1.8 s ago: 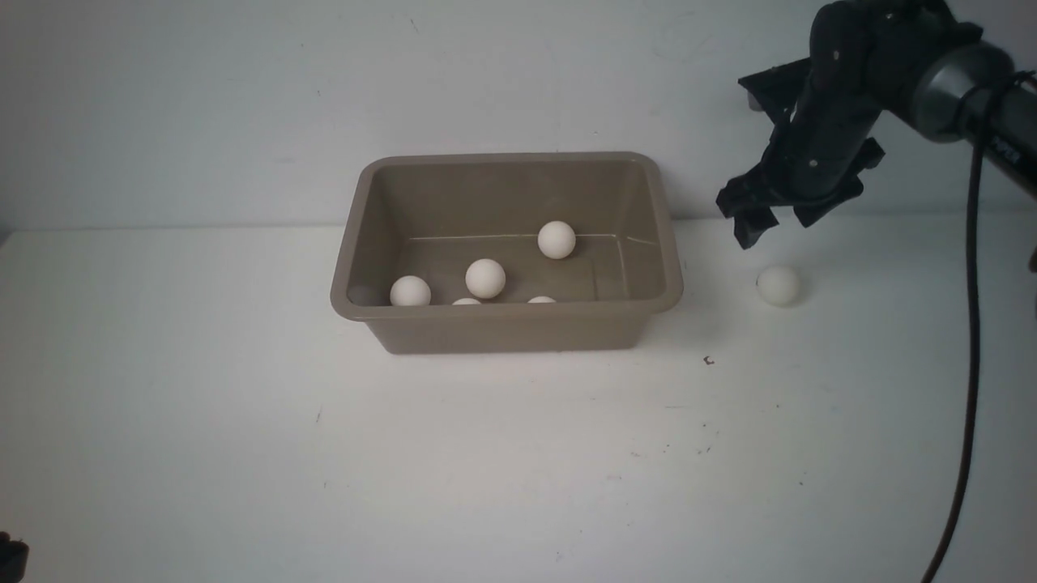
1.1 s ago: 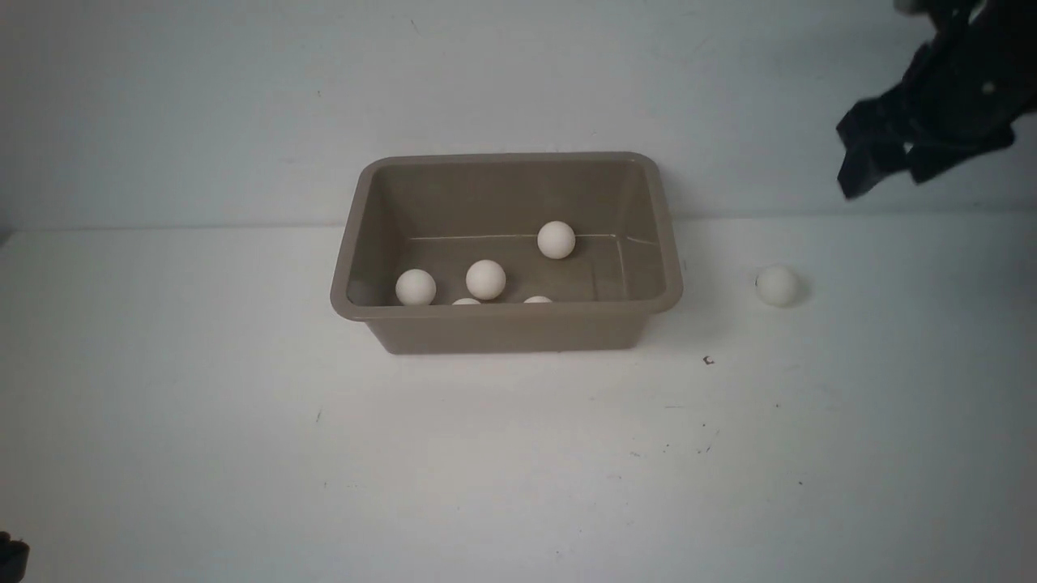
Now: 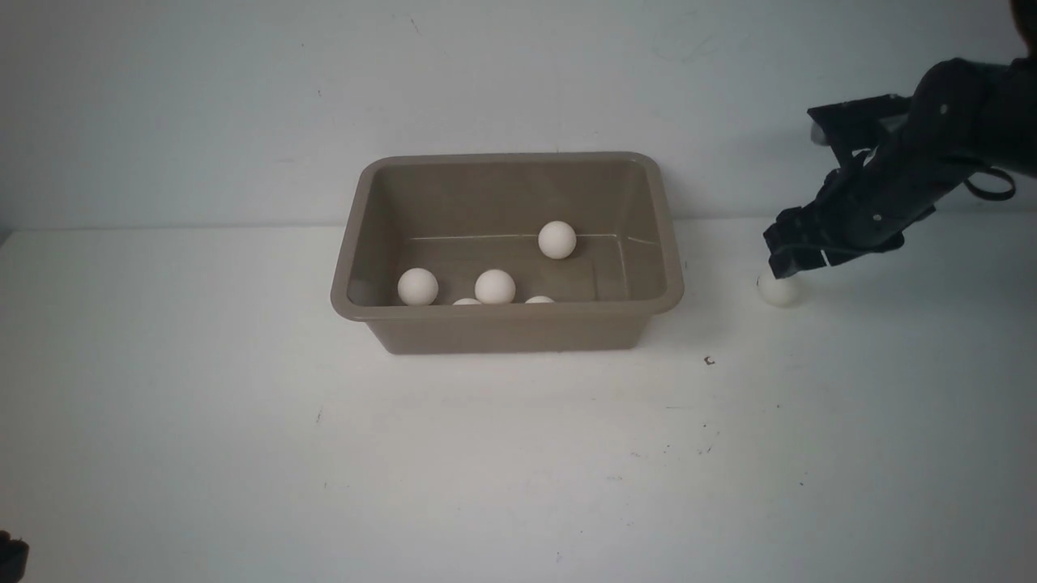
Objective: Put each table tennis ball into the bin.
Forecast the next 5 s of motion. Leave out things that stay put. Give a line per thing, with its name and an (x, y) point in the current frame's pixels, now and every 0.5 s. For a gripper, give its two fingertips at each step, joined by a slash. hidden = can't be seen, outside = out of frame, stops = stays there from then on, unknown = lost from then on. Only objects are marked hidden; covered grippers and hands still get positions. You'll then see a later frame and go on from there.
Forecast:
white table tennis ball: (778, 285) (778, 285) hidden hidden hidden hidden (578, 296) (597, 283) (609, 259) (608, 239) (608, 234)
robot's left gripper: (6, 556)/(6, 556) (6, 556)/(6, 556) (6, 556)/(6, 556) (6, 556)/(6, 556) (6, 556)/(6, 556) (7, 556)/(7, 556) (11, 558)/(11, 558) (11, 558)/(11, 558) (11, 543)/(11, 543) (17, 546)/(17, 546) (47, 562)/(47, 562)
robot's right gripper: (779, 270)/(825, 259) (750, 276)/(794, 261) (764, 278)/(808, 262) (759, 310)/(796, 297) (766, 276)/(801, 264) (637, 200)/(671, 181) (550, 273)/(581, 252) (557, 255)/(595, 225) outside outside outside

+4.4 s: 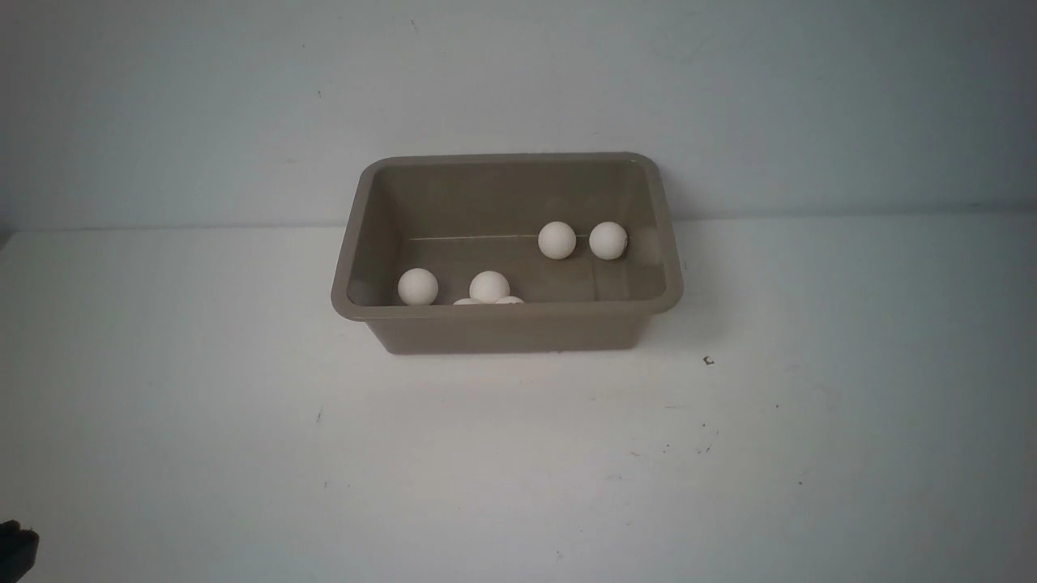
robot's left gripper: (17, 546)/(17, 546) (37, 556)/(37, 556) outside outside outside outside outside outside outside outside outside

